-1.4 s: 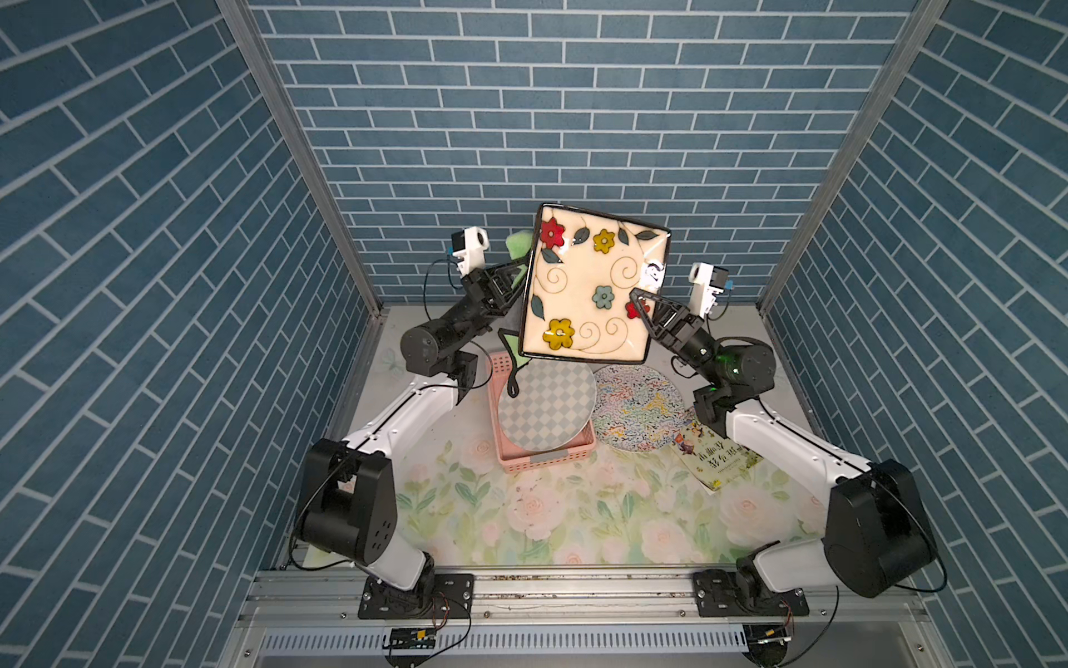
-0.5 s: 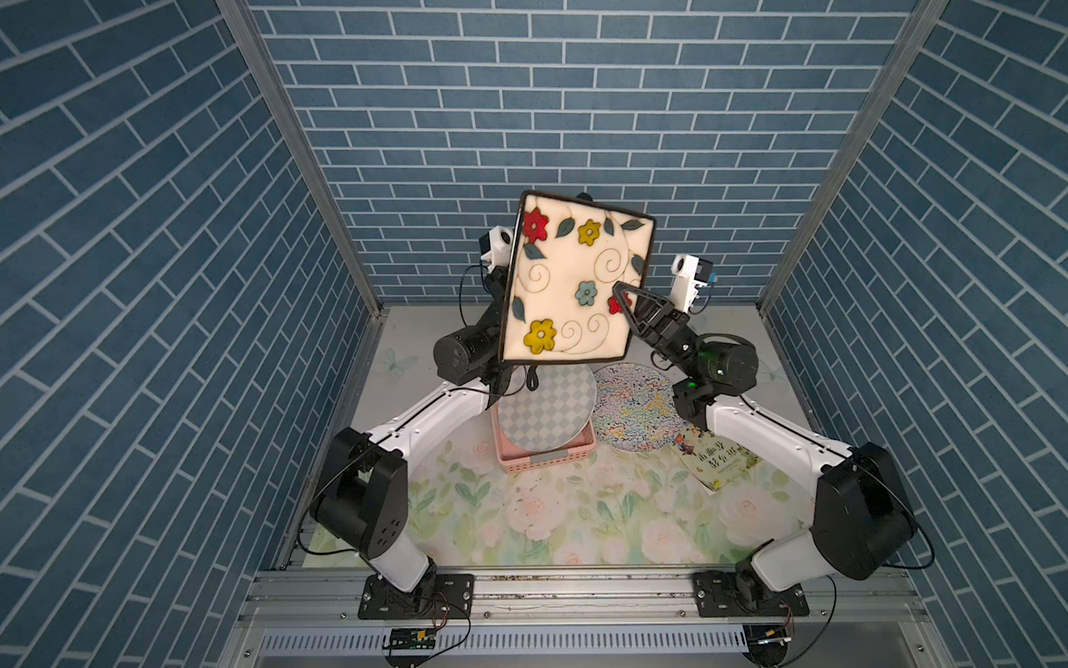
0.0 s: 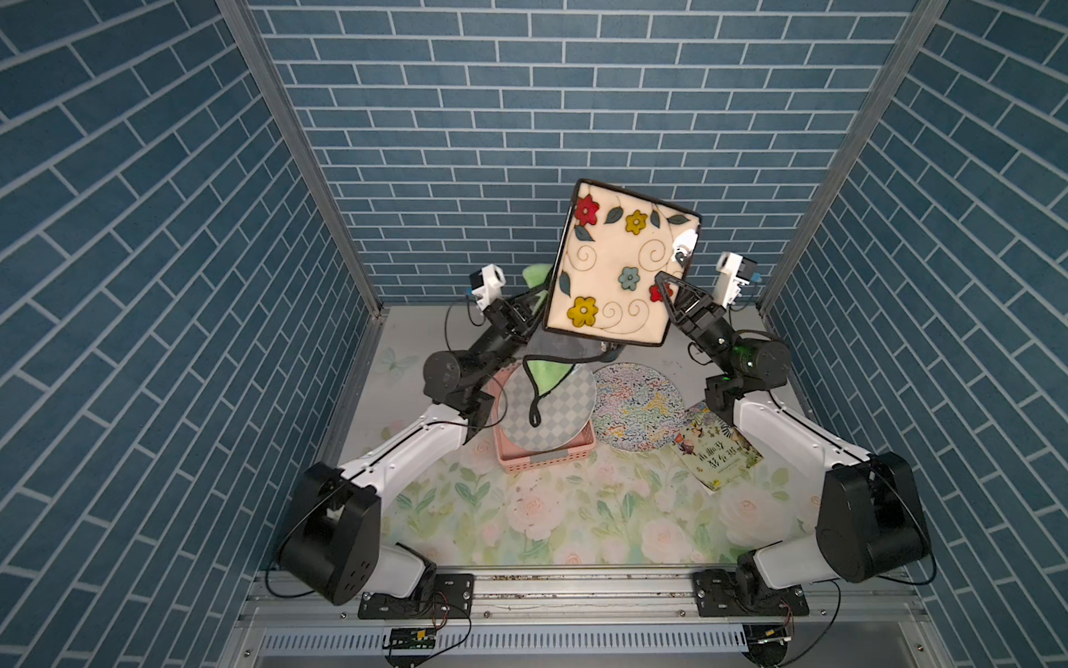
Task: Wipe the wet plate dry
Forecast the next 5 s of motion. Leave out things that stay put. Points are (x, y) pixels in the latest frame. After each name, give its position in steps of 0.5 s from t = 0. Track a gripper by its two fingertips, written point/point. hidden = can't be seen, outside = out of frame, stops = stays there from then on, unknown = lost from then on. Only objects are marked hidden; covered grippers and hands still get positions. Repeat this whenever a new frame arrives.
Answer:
square floral plate: (621, 266) (632, 317) (643, 369) (649, 409) stops
round checkered plate: (547, 402) (547, 402) (547, 402) (547, 402) (547, 402) (547, 402) (548, 401) (550, 372) (552, 330) (554, 313) (536, 327)
green and grey cloth: (559, 327) (532, 336) (504, 344) (484, 351) (486, 354) (494, 358) (494, 359) (501, 361) (512, 353) (521, 330) (479, 311)
robot's left gripper: (558, 285)/(556, 283) (476, 299)/(480, 297) (480, 322)/(484, 321) (485, 323)/(489, 322) (488, 323)/(492, 323) (497, 328)/(500, 327) (499, 329)/(503, 328) (500, 331)/(504, 330) (537, 351)/(541, 350) (533, 326)/(536, 325) (495, 300)/(498, 299)
robot's right gripper: (660, 273)/(658, 272) (702, 364)/(704, 366) (687, 404)/(689, 406) (669, 408)/(682, 420) (682, 359)/(706, 373) (584, 378)/(602, 383) (579, 386)/(585, 387) (586, 369)/(587, 370) (592, 328)/(593, 329) (601, 317)/(602, 318) (581, 328)/(581, 328)

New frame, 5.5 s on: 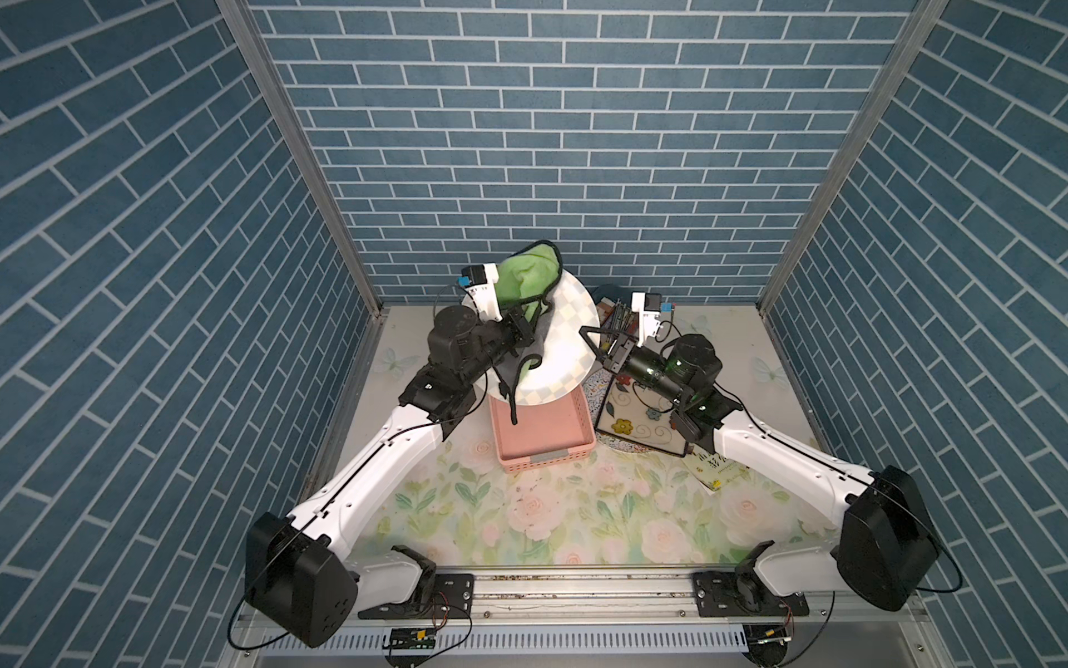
round checkered plate: (534, 336) (529, 336) (549, 314) (591, 272) (594, 247) (554, 235) (562, 269) (593, 240) (587, 228) (579, 248) (562, 291)
green and grey cloth: (527, 306) (504, 302) (564, 312) (547, 316) (522, 289) (558, 294) (537, 254) (564, 274) (571, 311) (539, 318) (497, 304)
robot's left gripper: (541, 299)/(544, 298) (516, 283)/(520, 282) (584, 313)/(587, 314) (560, 317)/(562, 317) (524, 243)/(521, 242) (557, 249)/(553, 249) (534, 219)/(529, 219) (587, 247)/(583, 246) (557, 231)/(553, 230) (507, 269)/(508, 269) (504, 287)/(508, 286)
robot's right gripper: (580, 329)/(581, 329) (577, 331)/(577, 331) (601, 313)/(601, 314) (644, 284)/(645, 285) (661, 265)/(660, 265) (602, 261)/(600, 260) (634, 281)/(632, 281) (646, 260)/(644, 259) (613, 278)/(612, 277) (662, 277)/(662, 278) (610, 307)/(611, 307)

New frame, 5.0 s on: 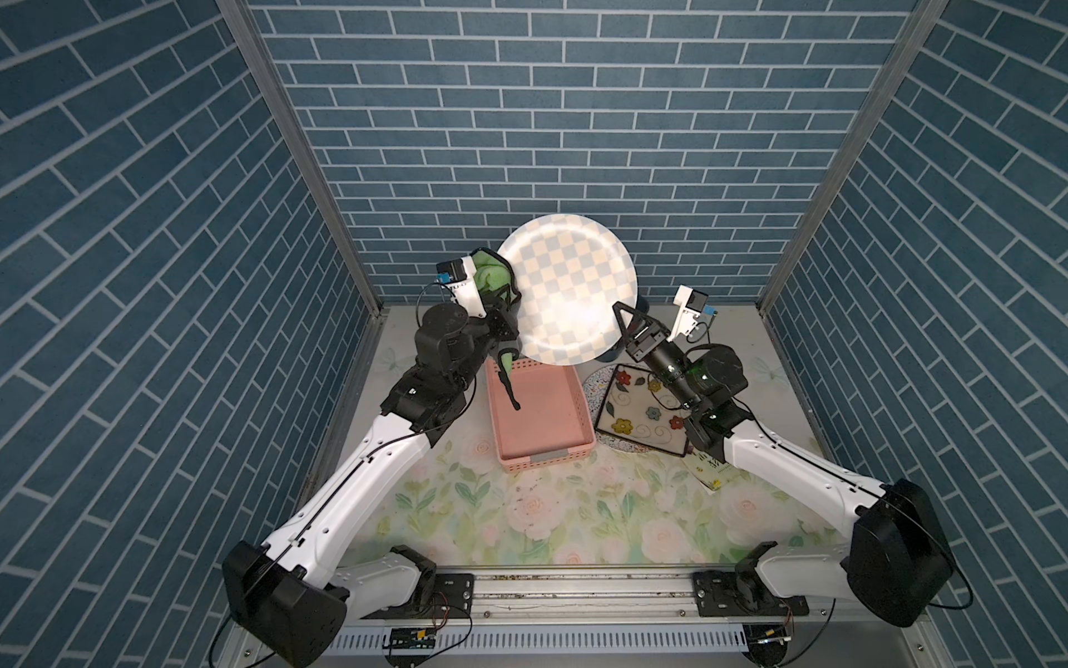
round checkered plate: (564, 289) (538, 324) (540, 319) (562, 305) (590, 290) (586, 286) (582, 249) (531, 314) (614, 262) (677, 317) (665, 385)
green and grey cloth: (494, 304) (538, 310) (564, 323) (514, 316) (476, 308) (517, 291) (579, 311) (542, 262) (536, 309) (436, 281) (455, 338)
robot's left gripper: (505, 288)/(509, 287) (560, 290)/(564, 291) (559, 319)/(563, 320) (545, 322)/(548, 322) (462, 302)/(465, 300) (519, 254)/(516, 253) (580, 271)/(576, 270) (556, 235)/(551, 235) (547, 271)/(543, 270) (443, 248)/(445, 246) (460, 313)/(464, 311)
robot's right gripper: (614, 305)/(615, 305) (566, 341)/(567, 341) (592, 318)/(593, 318) (603, 315)/(604, 315) (655, 302)/(656, 302) (645, 300)/(644, 300) (649, 263)/(648, 262) (605, 311)/(604, 310) (677, 274)/(676, 273) (723, 335)/(724, 336) (703, 396)/(704, 397)

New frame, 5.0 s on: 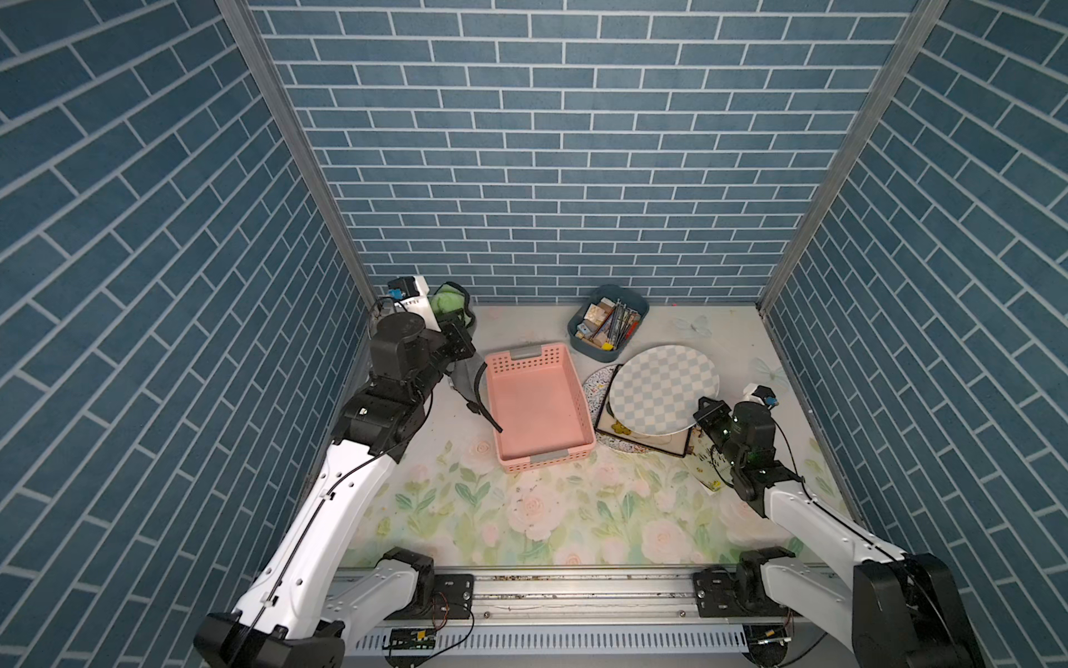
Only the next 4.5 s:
round checkered plate: (664, 389) (639, 398) stops
green and grey cloth: (457, 342) (459, 346) (457, 354) (454, 376) (452, 391) stops
robot's left gripper: (460, 313)/(464, 311) (461, 316)/(465, 315) (458, 323)/(462, 322) (447, 343)/(464, 340) (415, 327)/(462, 314) (382, 396)/(430, 379) (372, 401)/(421, 381) (378, 408)/(425, 390) (391, 411)/(435, 398) (399, 400)/(442, 389)
robot's right gripper: (702, 399)/(703, 400) (677, 409)/(678, 411) (685, 403)/(706, 426) (693, 363)/(716, 382) (703, 362)/(730, 381) (732, 406)/(770, 424) (727, 398)/(767, 411) (717, 394)/(761, 402) stops

